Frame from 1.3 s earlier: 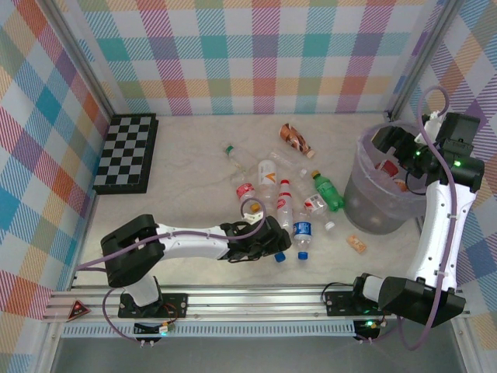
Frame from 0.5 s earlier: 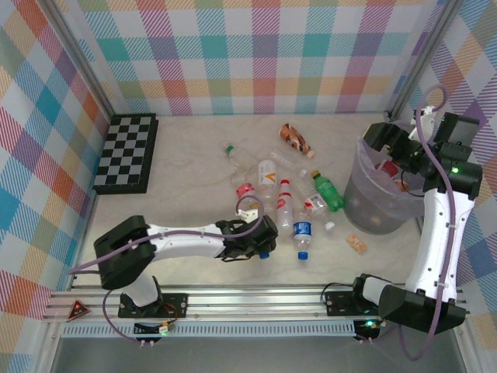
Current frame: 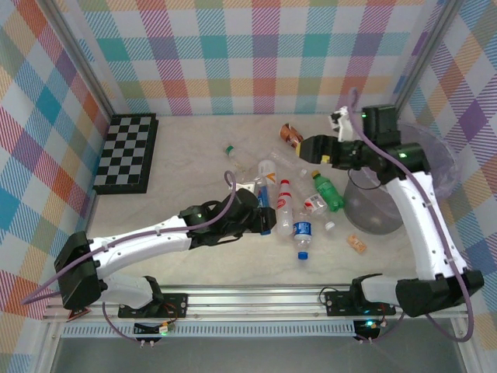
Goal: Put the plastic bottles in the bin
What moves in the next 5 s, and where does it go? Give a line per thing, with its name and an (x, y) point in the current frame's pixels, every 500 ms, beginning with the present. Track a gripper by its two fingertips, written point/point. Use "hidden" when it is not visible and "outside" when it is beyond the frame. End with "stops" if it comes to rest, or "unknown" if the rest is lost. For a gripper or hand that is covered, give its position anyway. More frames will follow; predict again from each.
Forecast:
blue-capped bottle with colorful label: (261, 204) (262, 200) (264, 196) (266, 193) (271, 184) (306, 152) (377, 131) (384, 145) (391, 160) (396, 172) (395, 174)
robot's left gripper: (258, 216)/(272, 215) (260, 211)/(274, 211) (264, 204)/(277, 203) (262, 204)/(278, 203) (257, 202)/(282, 200) (244, 204)/(268, 201) (244, 207)/(267, 201) (242, 208)/(266, 201) (230, 203)/(251, 193) (227, 194)/(250, 183) (231, 195)/(253, 182)
robot's right gripper: (298, 151)/(317, 155) (266, 173)/(283, 177) (259, 175)/(273, 180) (260, 174)/(268, 178) (261, 170)/(269, 173) (304, 127)/(313, 130) (398, 109)/(410, 116) (413, 126)/(425, 134) (393, 154)/(403, 163) (382, 158)/(398, 173) (394, 138)/(416, 155)

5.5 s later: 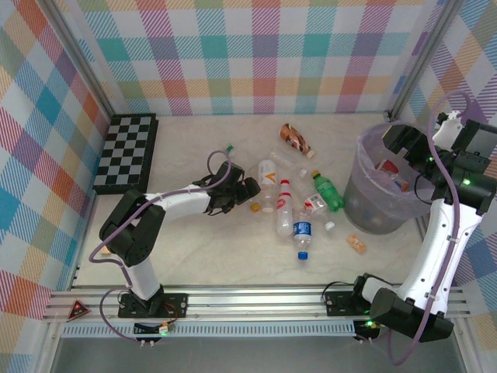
yellow-capped bottle with red label: (245, 190) (241, 192) (242, 185) (243, 169) (256, 171) (262, 172) (263, 171) (311, 162) (359, 153) (407, 144) (399, 150)
robot's left gripper: (235, 202)/(254, 189) (239, 204)/(251, 195) (238, 195)/(250, 188) (240, 181)/(252, 177) (257, 182)/(265, 179) (261, 184)/(269, 180) (261, 183)/(270, 179) (244, 178)/(262, 171) (227, 186)/(246, 173) (224, 181)/(244, 166) (230, 180)/(250, 167)
robot's right gripper: (390, 134)/(412, 149) (378, 132)/(397, 144) (345, 135)/(361, 143) (281, 147)/(297, 150) (259, 149)/(274, 154) (256, 152)/(267, 156) (254, 155)/(263, 159) (274, 136)/(285, 138) (399, 108)/(413, 118) (417, 121)/(430, 133) (390, 141)/(402, 152)

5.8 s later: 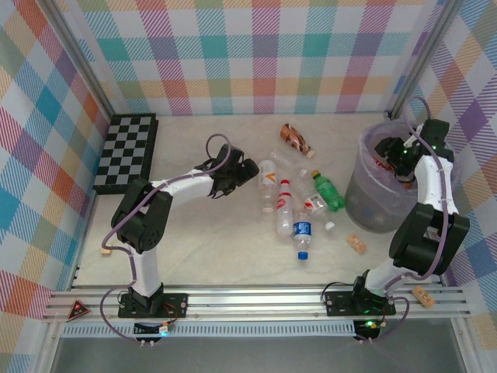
clear bottle with green neck band: (241, 159) (241, 159) (241, 159) hidden hidden (245, 149) (259, 158) (277, 159) (328, 148) (379, 138) (418, 136)
robot's left gripper: (234, 184)/(252, 170) (235, 184)/(253, 169) (236, 174)/(253, 159) (237, 171)/(249, 160) (234, 167)/(246, 159) (240, 168)/(250, 163) (252, 178)/(261, 177) (259, 182)/(268, 181) (256, 181)/(271, 180) (250, 188)/(268, 184) (245, 196)/(266, 191)
robot's right gripper: (379, 150)/(389, 161) (384, 135)/(405, 152) (375, 138)/(396, 153) (369, 143)/(388, 157) (361, 142)/(376, 155) (294, 144)/(309, 152) (259, 151)/(275, 159) (259, 149)/(267, 153) (262, 143)/(269, 145) (359, 95)/(368, 99) (438, 106)/(450, 111)

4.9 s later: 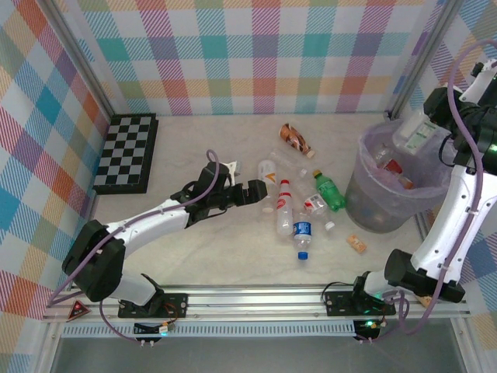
clear bottle with green neck band: (420, 130) (408, 161) (401, 169) (401, 170) (401, 171) (401, 171) (401, 171) hidden hidden hidden hidden
bottle with white and orange label: (267, 185) (267, 185) (267, 185) (267, 185) (267, 185) (267, 185) (266, 184) (263, 179) (256, 167) (255, 162) (262, 164)
robot's left gripper: (246, 195)/(266, 190) (248, 201)/(269, 196) (253, 210)/(274, 206) (252, 211)/(273, 206) (254, 208)/(277, 203) (255, 202)/(276, 198) (257, 200)/(272, 197) (257, 198)/(270, 195) (250, 182)/(261, 179) (251, 184)/(260, 182) (260, 189)/(269, 188)
robot's right gripper: (435, 98)/(448, 104) (416, 142)/(427, 147) (392, 163)/(401, 168) (387, 163)/(401, 171) (396, 135)/(425, 151) (377, 131)/(400, 144) (372, 133)/(393, 146) (360, 135)/(376, 146) (305, 141)/(321, 148) (262, 147)/(280, 155) (260, 147)/(272, 153)

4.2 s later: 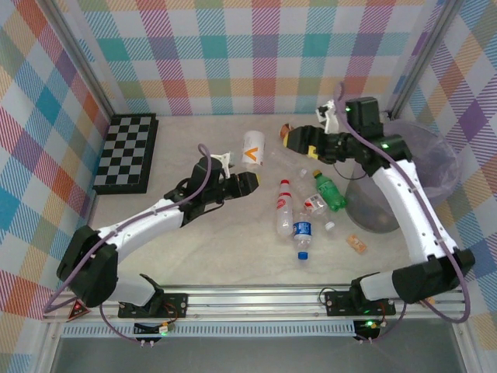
bottle with white and orange label: (252, 161) (258, 163) (264, 165) (299, 133) (400, 114) (412, 149) (403, 170) (405, 175) (408, 178) stops
robot's left gripper: (247, 182)/(257, 180) (256, 186)/(265, 185) (260, 189)/(270, 187) (251, 189)/(269, 186) (249, 196)/(269, 192) (255, 205)/(275, 201) (260, 216)/(279, 213) (264, 220)/(283, 219) (268, 224)/(289, 224) (273, 227)/(290, 226) (275, 225)/(287, 224)
robot's right gripper: (286, 143)/(303, 149) (257, 146)/(275, 155) (261, 147)/(272, 153) (285, 118)/(297, 122) (417, 80)/(436, 89) (419, 126)/(438, 134) (401, 151)/(417, 161) (394, 153)/(417, 168) (397, 138)/(425, 156) (385, 135)/(409, 152) (374, 132)/(393, 148)

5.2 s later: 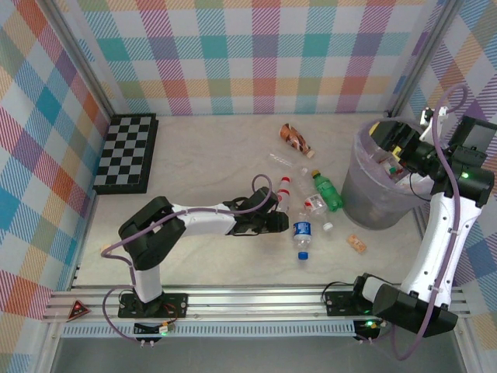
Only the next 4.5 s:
red-capped bottle: (282, 204) (280, 182) (276, 175) (276, 175) (306, 160) (381, 121) (397, 127) (399, 135) (389, 146) (386, 153)
robot's left gripper: (275, 225)/(286, 225) (271, 207)/(282, 208) (267, 201)/(277, 203) (268, 201)/(278, 203) (262, 200)/(285, 205) (263, 203)/(287, 208) (264, 204)/(287, 208) (263, 206)/(286, 210) stops
robot's right gripper: (372, 131)/(388, 145) (327, 133)/(342, 143) (279, 144)/(294, 153) (276, 150)/(283, 155) (288, 137)/(293, 140) (400, 94)/(405, 99) (437, 100)/(443, 106) (419, 111)/(425, 116) (397, 132)/(402, 137) (393, 134)/(405, 146)

